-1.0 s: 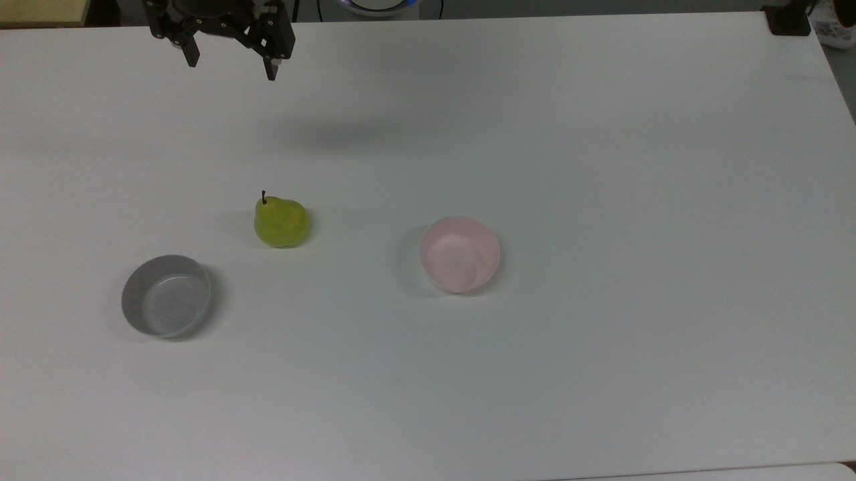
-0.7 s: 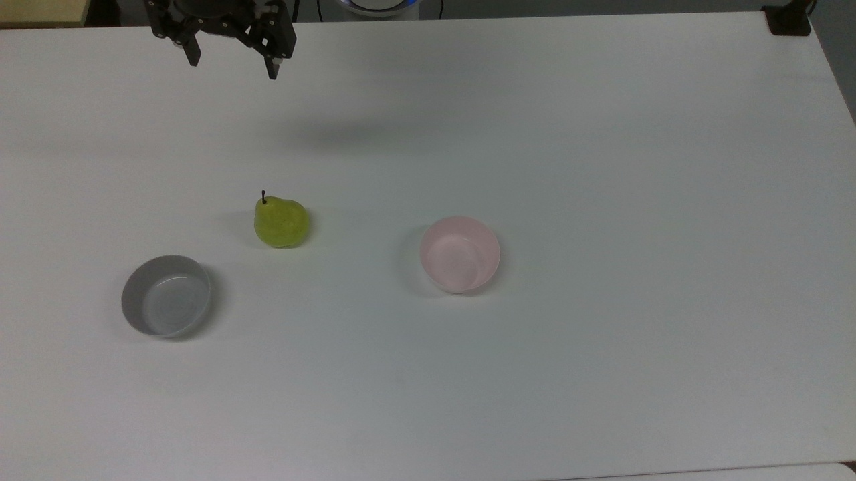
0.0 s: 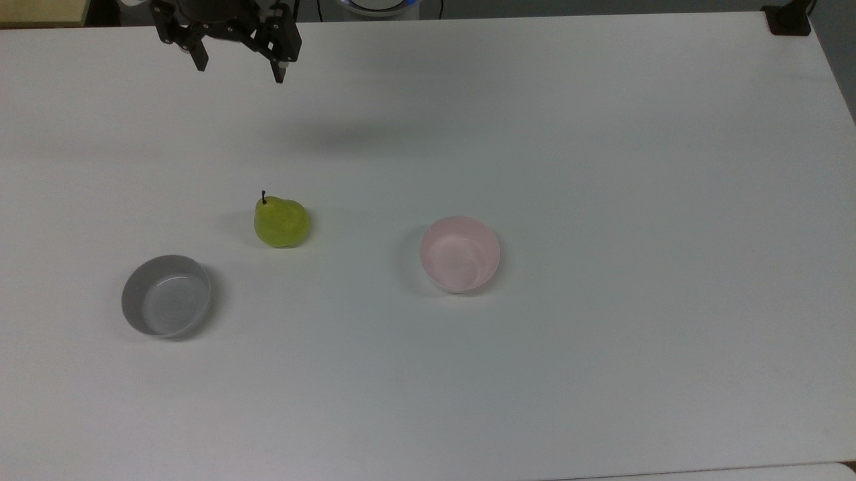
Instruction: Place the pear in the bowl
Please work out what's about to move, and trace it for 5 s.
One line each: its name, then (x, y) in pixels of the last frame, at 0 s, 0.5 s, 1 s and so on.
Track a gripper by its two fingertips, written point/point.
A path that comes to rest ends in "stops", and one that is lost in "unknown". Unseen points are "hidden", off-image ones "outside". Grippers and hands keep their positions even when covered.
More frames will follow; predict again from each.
green pear: (281, 222) (281, 222) (281, 222) (281, 222) (269, 215) (271, 190) (403, 211) (456, 243) (464, 253) stops
gripper: (207, 66)/(278, 77) (198, 127)/(265, 137) (227, 203)/(289, 210) (250, 224)/(308, 227) (242, 220)/(294, 222) (238, 192)/(295, 194) (393, 211)/(449, 207) (433, 247)/(484, 243) (438, 255)/(495, 251) (423, 236)/(487, 234) (332, 129)/(401, 131)

